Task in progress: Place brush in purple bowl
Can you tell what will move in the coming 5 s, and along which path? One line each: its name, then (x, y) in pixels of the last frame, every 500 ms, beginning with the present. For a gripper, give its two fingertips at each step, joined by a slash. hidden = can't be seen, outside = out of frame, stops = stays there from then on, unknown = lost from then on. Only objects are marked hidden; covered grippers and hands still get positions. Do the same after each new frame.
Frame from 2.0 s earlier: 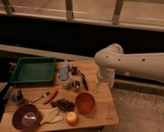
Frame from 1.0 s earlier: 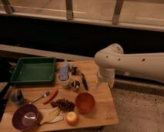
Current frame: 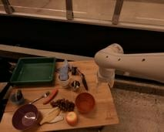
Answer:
robot's right gripper: (98, 86)/(113, 86) (96, 85)/(111, 83) (82, 81)/(97, 77) (80, 80)/(94, 75) (80, 80)/(94, 76) (85, 78)/(97, 76) (86, 75)/(98, 73) (85, 77)/(97, 75) (81, 77)/(93, 74) (76, 76)/(88, 73) (75, 77)/(86, 73)

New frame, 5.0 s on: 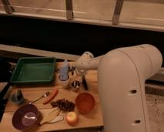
black-handled brush: (80, 76) (80, 76) (80, 76) (78, 77) (78, 77) (77, 77) (77, 75) (78, 71) (77, 67) (75, 64) (71, 62)
robot's right gripper: (75, 77)/(86, 73) (78, 76)/(89, 73) (78, 78)/(88, 75) (79, 78)/(86, 76) (81, 78)/(84, 78) (81, 77)/(83, 76) (80, 75)/(83, 74) (82, 71)/(85, 70) (83, 64)/(86, 63) (82, 62)/(85, 61) (74, 62)/(77, 61)

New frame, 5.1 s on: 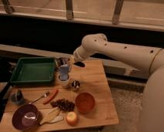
black-handled brush: (69, 62) (63, 68) (55, 82) (52, 84) (48, 88) (35, 99) (30, 104) (29, 106) (28, 110) (28, 111) (32, 114)
robot's right gripper: (73, 62)/(76, 61) (67, 67)/(69, 66) (59, 81)/(61, 78) (58, 81)/(61, 79) (52, 86)/(54, 83) (40, 97)/(42, 93) (36, 100)/(38, 97) (35, 103)/(37, 99) (33, 107)/(35, 104) (31, 111)/(36, 102) (31, 112)/(39, 100)

